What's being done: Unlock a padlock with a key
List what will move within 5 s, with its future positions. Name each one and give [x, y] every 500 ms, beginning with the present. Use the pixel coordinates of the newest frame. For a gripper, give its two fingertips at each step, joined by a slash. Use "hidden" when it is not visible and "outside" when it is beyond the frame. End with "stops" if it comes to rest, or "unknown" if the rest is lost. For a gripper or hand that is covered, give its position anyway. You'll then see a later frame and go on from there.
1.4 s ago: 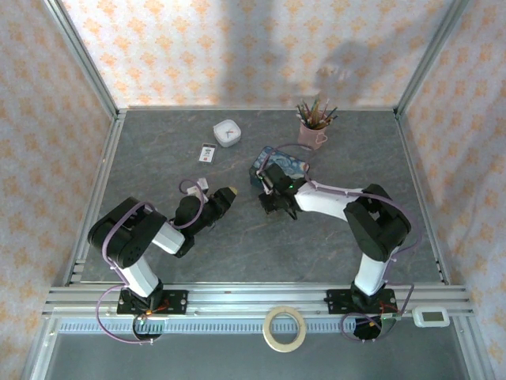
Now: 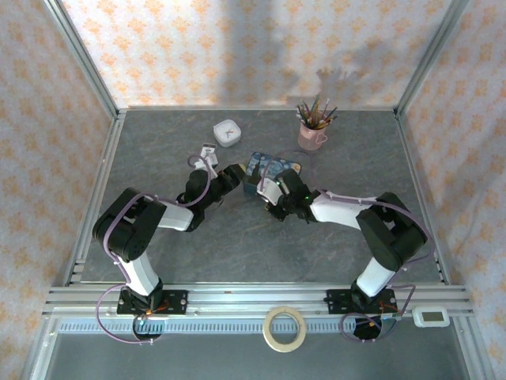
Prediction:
robot's left gripper: [244, 171]/[249, 167] [251, 174]/[256, 171] [254, 172]/[259, 169] [252, 173]/[258, 170] [237, 173]/[245, 169] [256, 196]/[260, 192] [260, 189]/[263, 185] [263, 183]/[263, 183] [262, 186]/[262, 186] [262, 188]/[262, 188] [257, 190]/[257, 189]
robot's right gripper: [264, 206]/[265, 205] [263, 206]/[263, 204] [260, 204]/[261, 202] [258, 204]/[258, 203] [256, 200]/[256, 198] [254, 199]/[255, 198] [254, 199]/[254, 197] [251, 202]/[255, 194] [259, 182]/[272, 170] [280, 171]/[296, 172] [280, 177]/[294, 181]

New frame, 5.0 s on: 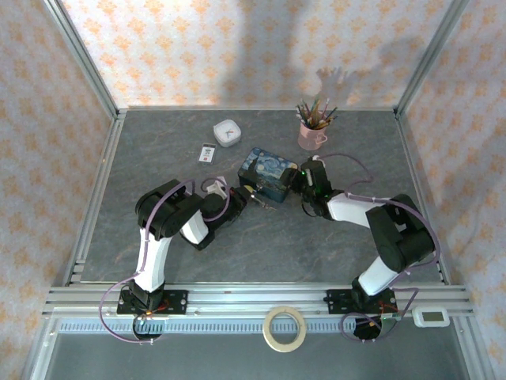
small black padlock: [256, 198] [243, 206] [233, 213] stops
silver keys on ring: [267, 207] [254, 213] [244, 218] stops
robot's left gripper: [257, 189]/[257, 189] [251, 193]/[251, 193] [233, 207]/[233, 207] [231, 208]/[234, 203] [204, 183]/[215, 175] [151, 170]/[178, 159] [145, 178]/[172, 169] [138, 182]/[167, 175] [142, 175]/[170, 168] stops
robot's right gripper: [280, 177]/[294, 181] [283, 175]/[297, 178] [289, 160]/[307, 162] [300, 161]/[324, 164] [339, 170]/[365, 176] [341, 171]/[368, 175] [335, 178]/[363, 178] stops

